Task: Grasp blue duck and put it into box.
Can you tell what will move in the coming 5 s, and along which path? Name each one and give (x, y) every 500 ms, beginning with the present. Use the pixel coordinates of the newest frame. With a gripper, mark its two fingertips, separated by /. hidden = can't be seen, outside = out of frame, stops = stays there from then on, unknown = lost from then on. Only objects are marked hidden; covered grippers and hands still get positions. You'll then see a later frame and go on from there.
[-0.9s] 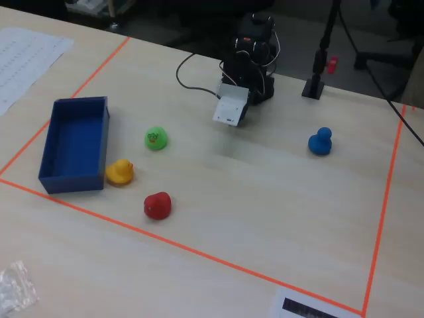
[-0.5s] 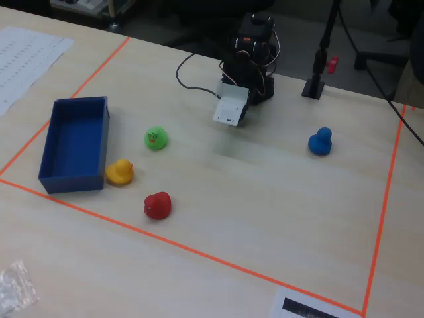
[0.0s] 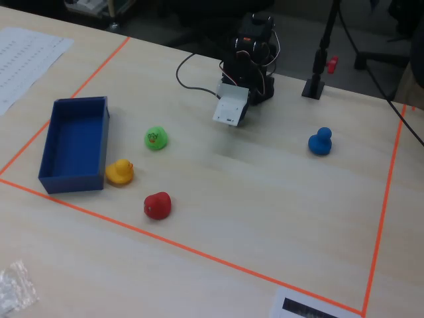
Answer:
blue duck: (321, 142) (321, 142) (321, 142) (321, 142) (321, 142) (321, 142) (321, 142) (321, 142) (321, 142) hidden (265, 134)
black robot gripper: (235, 125)/(239, 126) (235, 125)/(239, 126) (235, 125)/(239, 126) (235, 125)/(239, 126) (246, 116)/(252, 117) (280, 106)/(299, 103) (301, 117)/(329, 113) (308, 137)/(337, 133) (308, 146)/(336, 143) (299, 147)/(322, 146) (258, 138)/(273, 139)

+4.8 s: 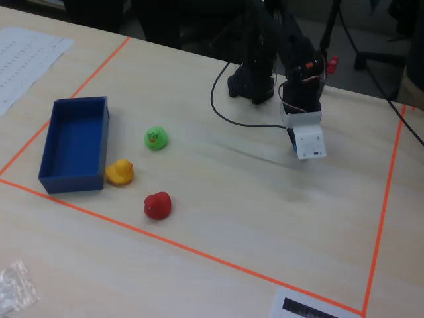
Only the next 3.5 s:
blue duck: (305, 142) (206, 122) (107, 102) (73, 109) (83, 133) (91, 153) (90, 157) (90, 157)
black robot gripper: (296, 147)/(314, 146) (200, 125)/(212, 129) (105, 103)/(110, 112) (68, 94)/(71, 103) (70, 95)/(72, 101) (101, 99)/(103, 102) (221, 116)/(226, 116) (237, 126)/(240, 127)

